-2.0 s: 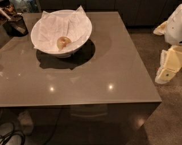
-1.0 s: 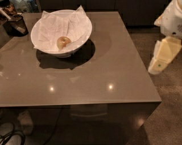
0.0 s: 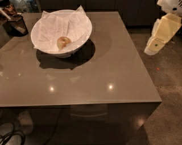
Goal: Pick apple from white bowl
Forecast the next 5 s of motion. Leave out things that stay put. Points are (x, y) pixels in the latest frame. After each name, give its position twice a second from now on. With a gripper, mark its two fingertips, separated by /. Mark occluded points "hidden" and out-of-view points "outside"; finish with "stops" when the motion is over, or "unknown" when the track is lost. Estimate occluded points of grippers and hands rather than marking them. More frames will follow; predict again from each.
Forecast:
robot gripper: (149, 53)/(158, 3) (135, 47)/(146, 0) (124, 40)/(134, 0) (110, 32)/(120, 0) (103, 27)/(112, 0) (97, 24)/(105, 0) (90, 22)/(96, 0) (88, 23)/(93, 0) (85, 24)/(88, 0) (81, 25)/(82, 7) (78, 24)/(79, 10)

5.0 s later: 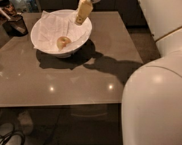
robot gripper: (78, 24)/(79, 10) (76, 26)/(77, 12) (72, 27)/(73, 14) (71, 30)/(72, 16) (69, 32)/(71, 18) (69, 34)/(70, 20) (68, 36)/(69, 22) (67, 38)/(69, 24) (67, 41)/(69, 26) (67, 43)/(68, 28) (68, 44)/(68, 29)

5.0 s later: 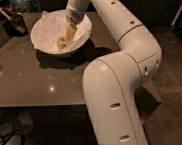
red-yellow apple: (64, 44) (64, 44) (64, 44) (64, 44) (64, 44) (64, 44) (64, 44) (64, 43) (66, 41) (64, 34) (61, 27)
robot gripper: (68, 44)/(68, 29) (67, 46)/(67, 31) (66, 47)/(67, 32) (65, 48)/(66, 33) (65, 48)/(65, 37) (64, 48)/(64, 40) (64, 48)/(64, 40) (65, 48)/(65, 40) (66, 46)/(66, 37) (64, 42)/(64, 30) (62, 37)/(63, 23)

